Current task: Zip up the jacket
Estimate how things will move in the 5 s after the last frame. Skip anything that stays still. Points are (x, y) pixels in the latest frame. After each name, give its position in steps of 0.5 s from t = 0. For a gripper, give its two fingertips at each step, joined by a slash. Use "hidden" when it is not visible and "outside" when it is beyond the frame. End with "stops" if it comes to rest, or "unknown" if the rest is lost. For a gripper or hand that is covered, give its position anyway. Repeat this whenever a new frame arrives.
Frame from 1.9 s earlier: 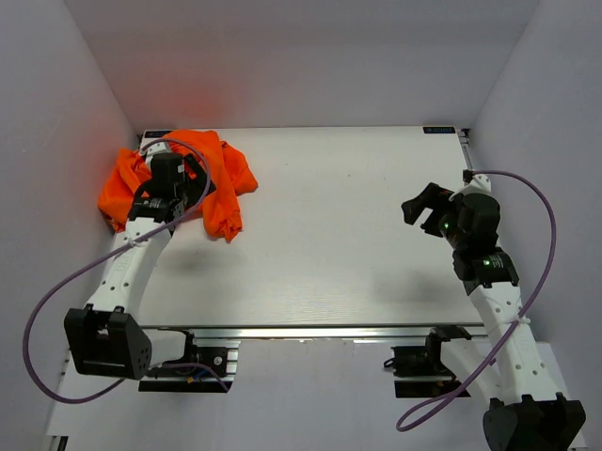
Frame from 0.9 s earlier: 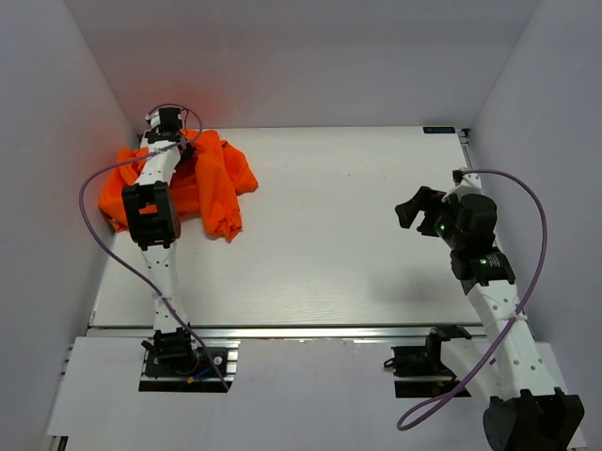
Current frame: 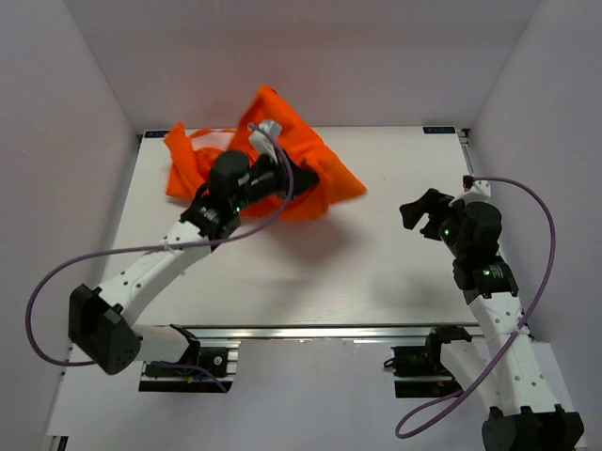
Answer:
orange zip jacket: (268, 164) (308, 218) (309, 219) (309, 221) (334, 217) (325, 231) (314, 235) (308, 236) stops
robot's left gripper: (317, 173)/(317, 173) (267, 248)/(293, 244) (229, 182)/(257, 170) (238, 202)/(257, 194) (230, 209)/(230, 209) (207, 253)/(207, 253) (195, 242)/(220, 222) (227, 267)/(253, 254) (223, 273)/(249, 259) (216, 262)/(243, 250) (259, 256)/(288, 259)
robot's right gripper: (403, 206)/(429, 213) (399, 208)/(424, 216) (341, 217)/(366, 211) (313, 247)/(323, 244) (420, 197)/(421, 198) (424, 213)/(445, 226) (347, 208)/(376, 200) (294, 253)/(314, 235) (331, 209)/(331, 209) (403, 174)/(432, 180) (348, 240)/(375, 234)

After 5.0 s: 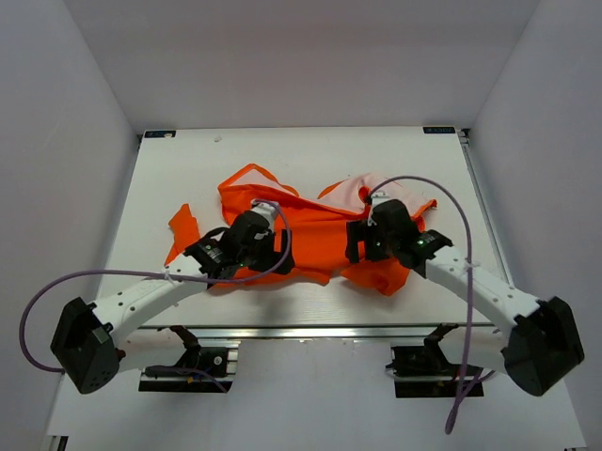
orange zip jacket: (307, 232) (316, 236) (316, 236) (317, 237) (321, 248) (327, 232) (320, 227) (318, 235) (320, 240) (319, 235) (320, 227)
robot's left gripper: (264, 258)/(292, 263) (278, 267)/(303, 281) (281, 274)/(281, 274) (270, 230)/(270, 230) (263, 217)/(263, 217) (260, 196)/(260, 196) (222, 141)/(222, 141) (278, 97)/(278, 97) (270, 137)/(296, 134) (234, 226)/(260, 219) (239, 243)/(264, 234)
robot's right gripper: (347, 252)/(374, 247) (414, 243)/(442, 255) (375, 230)/(404, 228) (353, 257)/(377, 242) (334, 251)/(354, 234) (360, 202)/(360, 202) (413, 170)/(413, 170) (368, 190)/(368, 190) (356, 178)/(380, 175) (308, 251)/(328, 242) (352, 196)/(352, 196)

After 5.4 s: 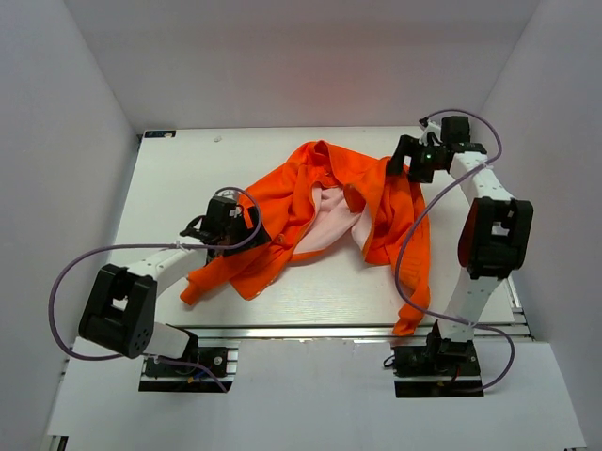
orange zip jacket: (322, 221) (321, 221) (320, 223) (319, 225) (319, 225) (326, 217) (348, 204) stops
robot's left gripper: (245, 247)/(269, 239) (252, 241)/(276, 234) (255, 245)/(279, 238) (256, 247)/(279, 240) (254, 248)/(277, 241) (263, 246)/(285, 239) (297, 245)/(318, 244) (272, 229)/(297, 230) (258, 248)/(284, 248) stops
robot's right gripper: (382, 172)/(402, 178) (354, 233)/(378, 225) (352, 250)/(352, 250) (317, 222)/(323, 221) (322, 254)/(345, 249) (361, 227)/(386, 232) (374, 179)/(398, 181) (358, 229)/(382, 215) (352, 251)/(370, 231) (340, 256)/(354, 239) (337, 257)/(355, 241)

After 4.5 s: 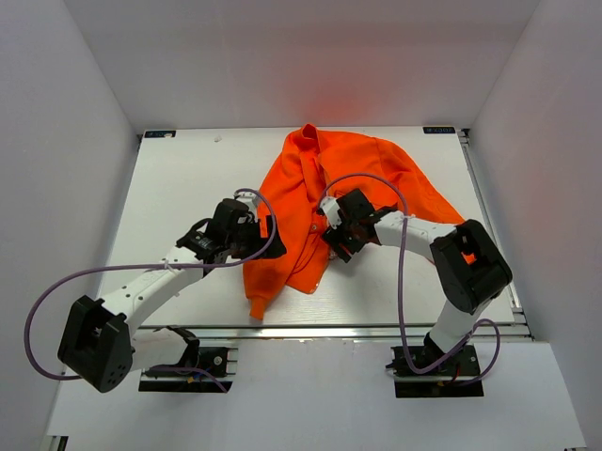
robot's right gripper: (340, 256)/(354, 239) (337, 256)/(355, 240) (337, 253)/(357, 240) (341, 258)/(362, 244) (337, 254)/(355, 244) (338, 253)/(350, 247) (333, 254)/(349, 244) (340, 257)/(355, 249) (342, 253)/(350, 249) stops

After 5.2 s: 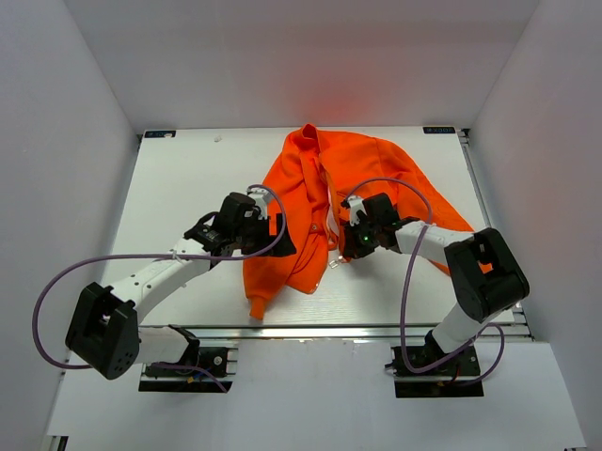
robot's left gripper: (270, 249)/(295, 250) (288, 256)/(313, 267) (291, 275)/(311, 290) (297, 276)/(311, 286) (297, 277)/(312, 286) (299, 279)/(316, 288) (304, 280)/(319, 288) (312, 287)/(320, 290) (308, 284)/(329, 294) (293, 284)/(321, 295) (287, 287)/(315, 296)
robot's right gripper: (344, 254)/(344, 254) (349, 244)/(349, 244) (360, 250)/(360, 250) (361, 251)/(361, 251) (363, 252)/(363, 252) (363, 254)/(363, 254) (364, 254)/(364, 254) (366, 251)/(366, 251) stops

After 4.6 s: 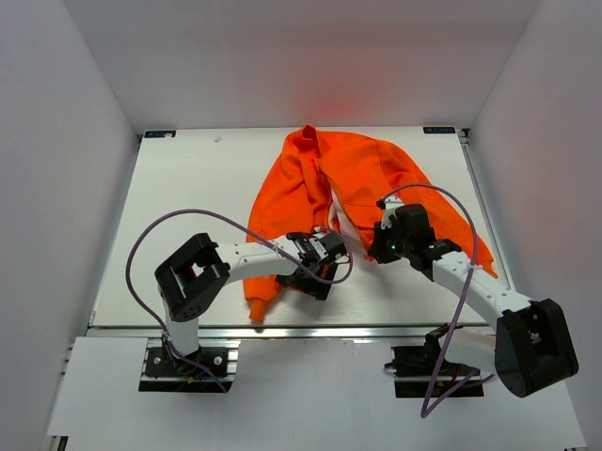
robot's left gripper: (288, 285)/(316, 296) (287, 285)/(315, 294) (287, 281)/(315, 290) (289, 283)/(314, 292) (291, 283)/(314, 292) (292, 283)/(316, 294) (292, 283)/(316, 294) (293, 282)/(316, 291) (295, 280)/(317, 288) (300, 281)/(321, 290) (301, 282)/(323, 293)

